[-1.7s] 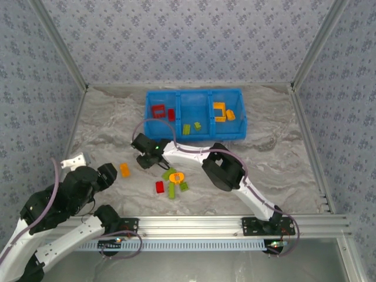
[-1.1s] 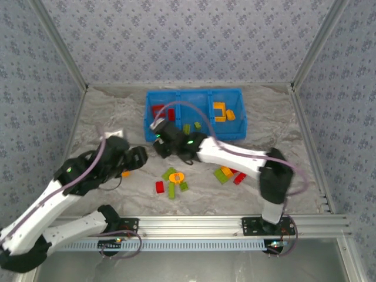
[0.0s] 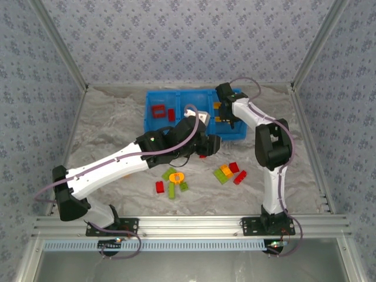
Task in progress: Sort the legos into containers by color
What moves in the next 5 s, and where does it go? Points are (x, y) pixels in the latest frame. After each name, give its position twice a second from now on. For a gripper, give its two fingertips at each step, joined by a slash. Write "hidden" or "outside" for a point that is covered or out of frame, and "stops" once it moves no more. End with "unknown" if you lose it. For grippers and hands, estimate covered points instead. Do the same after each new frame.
red rectangular brick: (160, 187) (160, 187) (160, 187) hidden hidden hidden hidden (161, 124) stops
robot's left gripper: (201, 138)/(217, 141) (198, 137)/(214, 140) (171, 152)/(187, 152) (147, 184)/(163, 183) (152, 188)/(166, 186) (154, 189)/(162, 188) (156, 165)/(162, 164) (157, 129)/(163, 128) (156, 123)/(163, 123) (153, 118)/(164, 118) (142, 132)/(156, 131)
robot's right gripper: (229, 118)/(234, 118) (226, 116)/(237, 116) (221, 101)/(234, 100) (185, 197)/(194, 184) (181, 199)/(191, 185) (181, 199)/(191, 185) (179, 186)/(191, 174) (180, 150)/(195, 142) (181, 150)/(196, 142) (185, 155)/(199, 148) (172, 171)/(186, 163)

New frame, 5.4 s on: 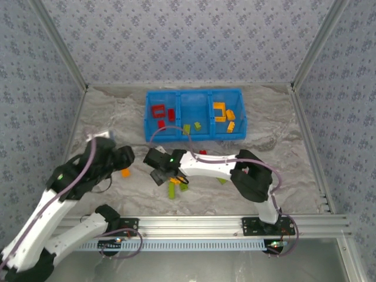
green rectangular brick: hidden hidden (169, 174) (169, 174) hidden hidden hidden hidden (193, 119) stops
robot's left gripper: (116, 156)/(130, 151) (103, 170)/(116, 164) (104, 171)/(118, 165) (99, 181)/(112, 175) (108, 180)/(121, 174) (135, 162)/(147, 159) (165, 145)/(179, 146) (169, 141)/(185, 143) (168, 141)/(184, 143) (165, 146)/(180, 147) (185, 157)/(202, 158)
robot's right gripper: (160, 175)/(176, 164) (163, 178)/(177, 167) (165, 179)/(177, 169) (165, 179)/(177, 169) (166, 173)/(176, 166) (185, 139)/(197, 134) (190, 114)/(201, 112) (188, 116)/(200, 114) (188, 113)/(201, 110) (196, 101)/(208, 98) (213, 173)/(226, 163)

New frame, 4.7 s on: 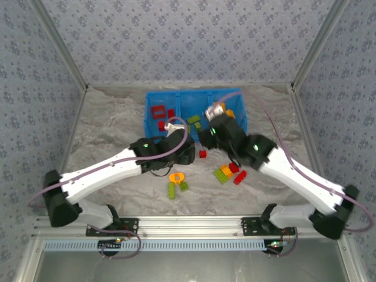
small red square brick: (203, 154) hidden hidden hidden hidden hidden (160, 119) stops
robot's left gripper: (173, 150)/(189, 151) (190, 158)/(207, 159) (195, 155)/(207, 156) (194, 154)/(201, 155) (159, 131)/(166, 129) (154, 117)/(161, 116) (155, 120)/(163, 119) (154, 116)/(165, 114) (129, 122)/(144, 117) (84, 179)/(98, 171) (78, 186)/(93, 177)
robot's right gripper: (202, 131)/(214, 126) (213, 182)/(226, 170) (213, 181)/(227, 169) (211, 181)/(225, 169) (179, 176)/(191, 162) (169, 155)/(183, 144) (170, 152)/(186, 142) (173, 150)/(189, 140) (167, 151)/(182, 142) (123, 172)/(141, 160) (118, 171)/(134, 162)

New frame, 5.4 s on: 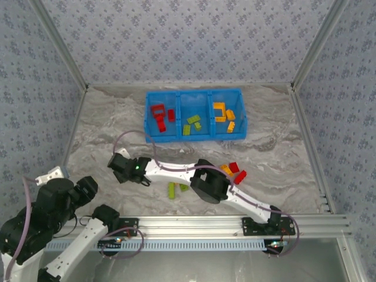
robot's left gripper: (77, 189)/(91, 180) (78, 188)/(93, 180) (113, 171)/(126, 166) (176, 154)/(191, 156) (223, 146)/(239, 153) (222, 147)/(237, 155) (185, 160)/(201, 166) (161, 190)/(176, 191) (164, 194)/(175, 193) (165, 193)/(171, 193) (177, 146)/(182, 146)
robot's right gripper: (121, 173)/(132, 166) (127, 170)/(133, 166) (165, 141)/(172, 139) (225, 125)/(232, 126) (223, 123)/(229, 124) (220, 123)/(231, 124) (218, 121)/(229, 120) (210, 204)/(216, 194) (202, 206)/(210, 196) (200, 201)/(208, 192) (197, 158)/(208, 151)

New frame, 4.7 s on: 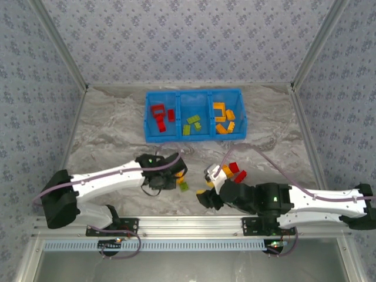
robot's left gripper: (163, 183)/(168, 183) (186, 133)/(191, 132) (198, 125)/(202, 125) (197, 127)/(205, 125) (194, 123)/(202, 121) (159, 144)/(170, 142) (137, 184)/(147, 182) (133, 189)/(144, 186) (138, 184)/(149, 181) (145, 180)/(155, 177) (184, 166)/(197, 168)
robot's right gripper: (198, 192)/(206, 183) (199, 142)/(213, 137) (201, 138)/(216, 133) (201, 140)/(215, 135) (204, 139)/(218, 135) (190, 160)/(204, 152) (177, 192)/(186, 175) (174, 188)/(181, 170) (176, 177)/(183, 165) (182, 171)/(187, 165) (221, 132)/(230, 130)

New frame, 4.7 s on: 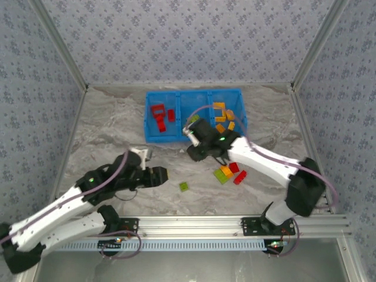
robot's left gripper: (157, 176)/(168, 174) (201, 154)/(214, 156) (205, 151)/(218, 153) (209, 151)/(223, 155) (214, 159)/(228, 163) (233, 172)/(243, 176) (235, 176)/(244, 182) (236, 176)/(244, 182) (237, 180)/(241, 183) (217, 155)/(222, 157) (161, 132)/(166, 132)
robot's right gripper: (192, 152)/(200, 147) (229, 129)/(238, 128) (223, 121)/(231, 120) (220, 118)/(235, 117) (240, 119)/(257, 120) (257, 146)/(274, 148) (269, 145)/(286, 148) (268, 147)/(285, 150) (267, 148)/(284, 150) (247, 146)/(263, 144) (183, 164)/(196, 152)

